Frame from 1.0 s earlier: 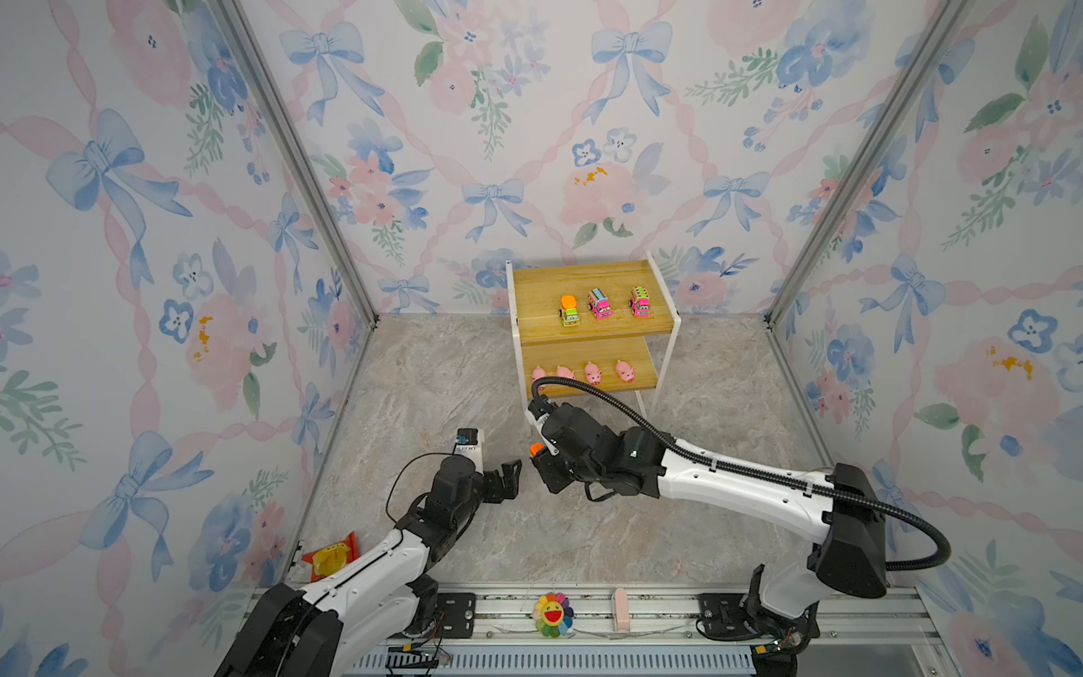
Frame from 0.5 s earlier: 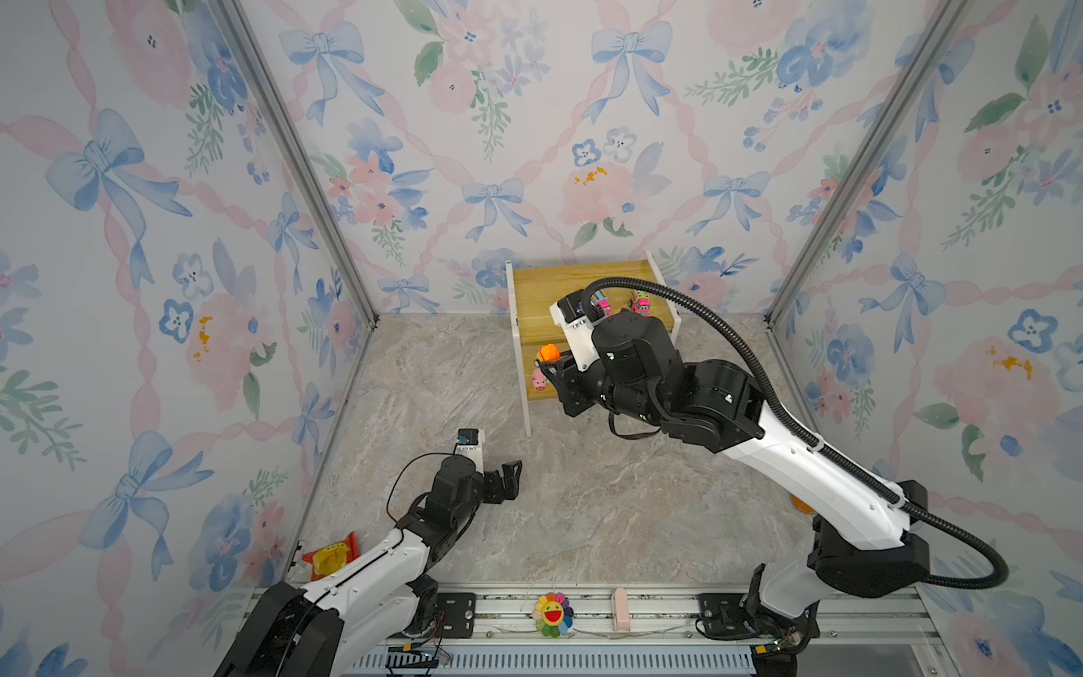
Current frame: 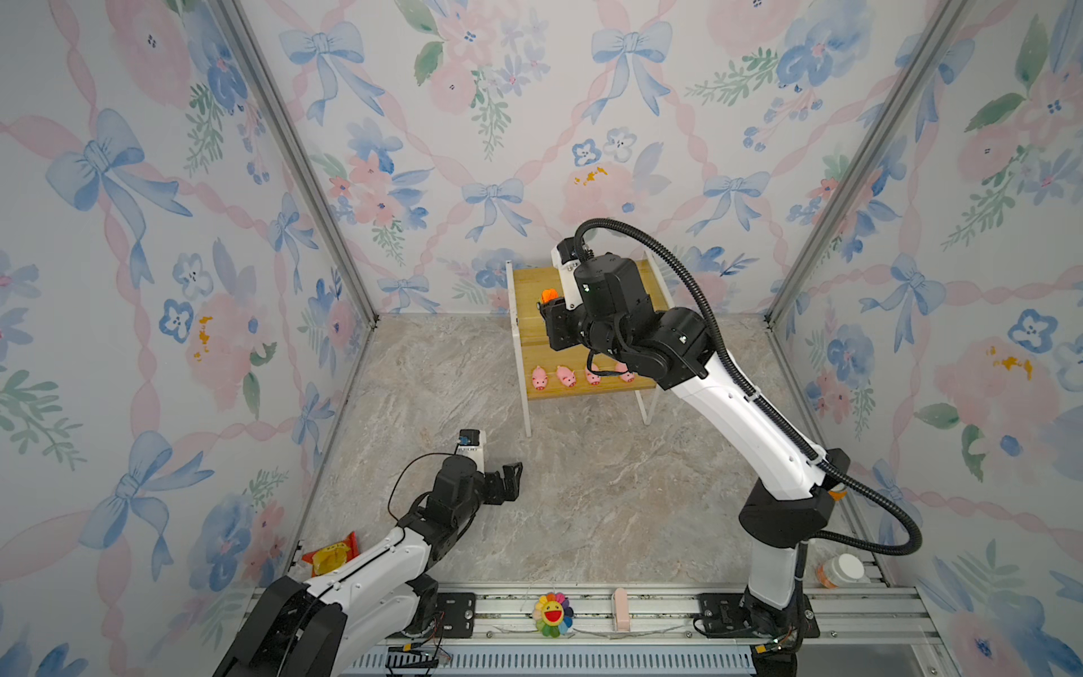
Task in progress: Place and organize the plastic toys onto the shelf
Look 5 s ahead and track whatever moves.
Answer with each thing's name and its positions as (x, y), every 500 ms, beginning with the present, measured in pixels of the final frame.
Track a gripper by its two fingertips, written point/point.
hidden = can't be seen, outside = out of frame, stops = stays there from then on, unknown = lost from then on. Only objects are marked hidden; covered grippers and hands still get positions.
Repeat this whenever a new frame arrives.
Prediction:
left gripper: (520, 462)/(506, 465) (520, 463)/(506, 467) (520, 464)/(506, 467) (520, 464)/(506, 467) (520, 464)/(506, 467) (520, 464)/(506, 467) (520, 464)/(506, 467) (515, 432)/(502, 441) (477, 410)/(469, 424) (464, 409)/(459, 423) (465, 411)/(459, 424)
right gripper: (541, 310)/(560, 305) (534, 313)/(553, 309) (529, 316)/(548, 311) (528, 313)/(547, 309) (524, 313)/(544, 309) (522, 313)/(544, 310) (535, 309)/(558, 305) (675, 368)/(687, 376) (720, 411)/(729, 421) (714, 415)/(722, 425) (703, 409)/(713, 421)

